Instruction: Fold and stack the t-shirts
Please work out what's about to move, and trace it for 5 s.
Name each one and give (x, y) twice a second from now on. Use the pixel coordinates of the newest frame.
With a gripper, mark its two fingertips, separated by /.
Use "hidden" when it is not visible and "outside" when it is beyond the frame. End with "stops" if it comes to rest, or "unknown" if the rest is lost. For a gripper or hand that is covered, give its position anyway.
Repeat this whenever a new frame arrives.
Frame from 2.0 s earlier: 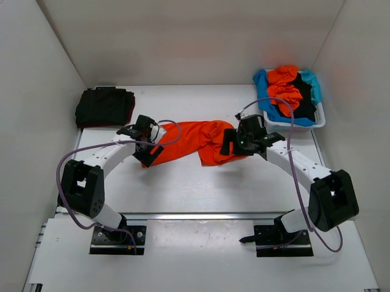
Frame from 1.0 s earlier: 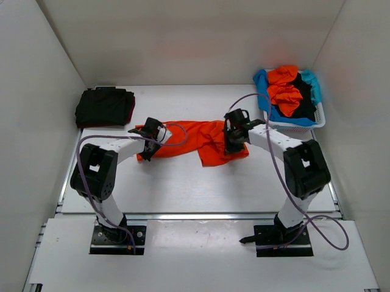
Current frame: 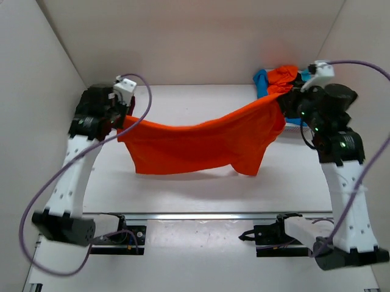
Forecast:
orange t-shirt: (204, 142) (200, 148) (201, 147) (202, 146) (203, 146) (203, 132) (200, 116) (197, 156) (197, 158) (198, 154) (200, 150)
robot's left gripper: (120, 117)/(120, 117) (140, 117)/(152, 121) (132, 133)/(149, 137) (134, 164)/(151, 164) (148, 162)/(148, 162) (145, 116)/(145, 116) (134, 124)/(134, 124) (133, 179)/(133, 179) (134, 125)/(134, 125) (132, 95)/(132, 95) (140, 161)/(140, 161)
robot's right gripper: (276, 97)/(278, 97) (236, 103)/(250, 105) (243, 137)/(261, 140) (244, 170)/(261, 176) (247, 170)/(251, 172) (255, 107)/(256, 107) (264, 127)/(265, 127) (254, 183)/(255, 184) (250, 123)/(251, 123) (266, 100)/(267, 101) (250, 177)/(251, 178)

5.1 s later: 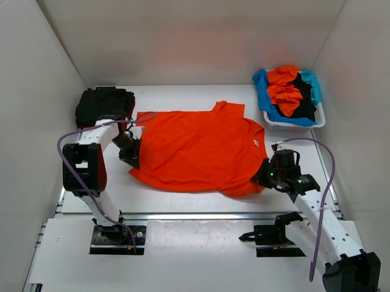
orange t-shirt: (200, 150) (199, 144) (199, 139) stops
robot's left gripper: (139, 167)/(139, 167) (132, 169)/(132, 169) (136, 154)/(136, 154) (138, 152)/(138, 152) (127, 145)/(141, 141) (128, 161)/(132, 160) (136, 151)/(142, 161) (134, 150)/(136, 160) (135, 157)/(136, 159) (138, 137)/(138, 138) (127, 138)/(142, 145)
robot's right gripper: (252, 179)/(253, 180) (250, 163)/(252, 164) (248, 144)/(249, 144) (247, 135)/(250, 136) (249, 133)/(261, 136) (257, 162)/(270, 168) (253, 163)/(266, 169) (253, 164)/(266, 170) (254, 164)/(267, 170) (254, 163)/(267, 170) (258, 161)/(271, 167)

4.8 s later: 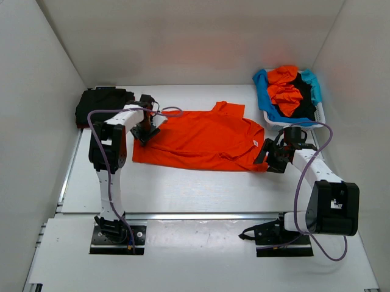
orange t-shirt: (199, 139) (199, 139) (199, 139) (201, 144) (196, 163) stops
robot's left gripper: (136, 140)/(143, 146) (120, 145)/(136, 145) (132, 159)/(145, 157) (138, 167)/(138, 167) (119, 192)/(127, 192) (97, 169)/(117, 174) (139, 174)/(153, 182) (136, 181)/(151, 189) (135, 181)/(151, 189) (134, 170)/(150, 179) (208, 149)/(209, 170)
robot's right gripper: (255, 163)/(267, 169) (256, 163)/(271, 171) (254, 168)/(267, 174) (262, 173)/(263, 174) (259, 188)/(271, 197) (244, 181)/(263, 184) (246, 185)/(247, 185) (240, 184)/(241, 183) (235, 171)/(236, 171) (239, 164)/(247, 165) (249, 158)/(256, 161)

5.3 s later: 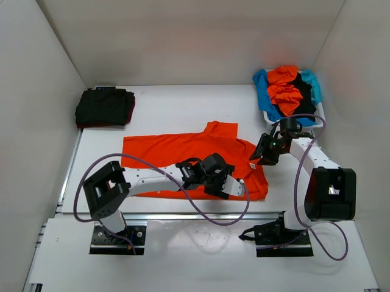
robot's left gripper: (224, 171)/(221, 188) (233, 183)/(228, 197) (234, 178)/(232, 187) (230, 186)/(230, 186) (231, 180)/(229, 187) (232, 183)/(231, 185) (219, 168)/(219, 168) (209, 163)/(214, 168) (202, 160)/(211, 165) (198, 162)/(205, 169) (192, 162)/(199, 169)
robot's right gripper: (250, 159)/(257, 163) (249, 160)/(255, 164) (250, 167)/(254, 170) (251, 174)/(252, 175) (249, 185)/(250, 186) (250, 188)/(250, 189) (250, 194)/(251, 195) (251, 195)/(252, 196) (250, 170)/(251, 171) (247, 179)/(248, 180) (243, 173)/(244, 173)

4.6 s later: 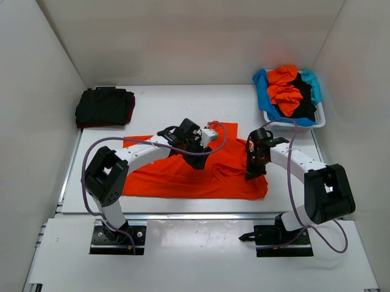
robot's left gripper: (197, 161)/(204, 168) (190, 163)/(197, 170) (186, 160)/(193, 167) (204, 154)/(212, 165) (217, 158)/(222, 169) (213, 161)/(218, 170) (214, 168)/(214, 168) (210, 168)/(210, 168) (201, 152)/(213, 164) (114, 148)/(134, 149) (104, 189)/(123, 186)
robot's right gripper: (246, 178)/(247, 178) (242, 170)/(243, 171) (240, 163)/(241, 163) (240, 149)/(243, 150) (235, 155)/(242, 157) (235, 158)/(243, 160) (238, 160)/(239, 161) (234, 154)/(239, 155) (242, 147)/(255, 151) (254, 183)/(267, 193) (254, 187)/(259, 191)

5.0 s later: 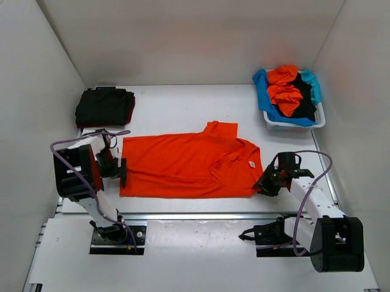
orange t-shirt: (194, 164) (195, 167) (195, 167) (195, 167) (195, 167) (195, 167) (195, 166) (196, 165) (197, 167) (196, 172) (197, 174)
robot's left gripper: (105, 189)/(123, 186) (110, 191)/(120, 191) (99, 160)/(119, 161) (115, 147)/(132, 146) (121, 143)/(136, 140) (124, 141)/(133, 140) (130, 141)/(130, 141) (134, 142)/(134, 142) (133, 144)/(133, 144) (131, 148)/(131, 148) (132, 152)/(132, 152)
robot's right gripper: (254, 187)/(259, 191) (259, 191)/(261, 192) (241, 138)/(256, 144) (226, 113)/(240, 116) (232, 124)/(246, 127) (231, 127)/(242, 129) (233, 125)/(234, 125) (242, 109)/(243, 109) (237, 133)/(238, 133) (245, 158)/(246, 158) (245, 175)/(246, 175)

